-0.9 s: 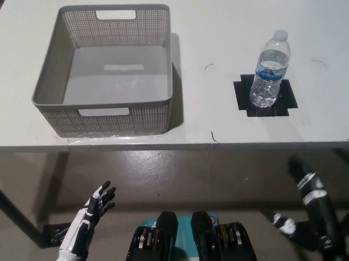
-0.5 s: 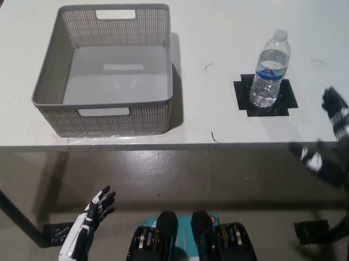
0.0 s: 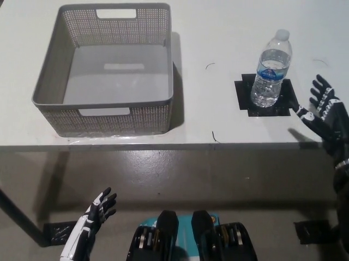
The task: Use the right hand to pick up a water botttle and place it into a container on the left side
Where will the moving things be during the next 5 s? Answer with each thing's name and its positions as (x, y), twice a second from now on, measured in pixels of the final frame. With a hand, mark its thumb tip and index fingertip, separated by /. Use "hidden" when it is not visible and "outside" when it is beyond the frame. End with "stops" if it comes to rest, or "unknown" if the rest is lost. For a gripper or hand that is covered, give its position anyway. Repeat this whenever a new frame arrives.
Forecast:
clear water bottle with blue label: (271, 71) (271, 71) (262, 69) (247, 62) (234, 51) (168, 9) (132, 29) (139, 46) (131, 59) (128, 64) (132, 64)
left robot hand: (110, 188)/(116, 194) (110, 187)/(116, 193) (110, 186)/(116, 192) (112, 187)/(118, 193) (112, 187)/(118, 193) (115, 188)/(121, 194) (117, 187)/(123, 193) (119, 187)/(125, 193) stops
right robot hand: (290, 102)/(317, 76) (276, 88)/(298, 67) (253, 73)/(276, 58) (240, 52)/(261, 46) (227, 39)/(248, 35) (160, 7)/(181, 6) (118, 11)/(143, 0) (121, 35)/(145, 11) (116, 39)/(146, 5) (141, 30)/(179, 5) (202, 71)/(239, 26)

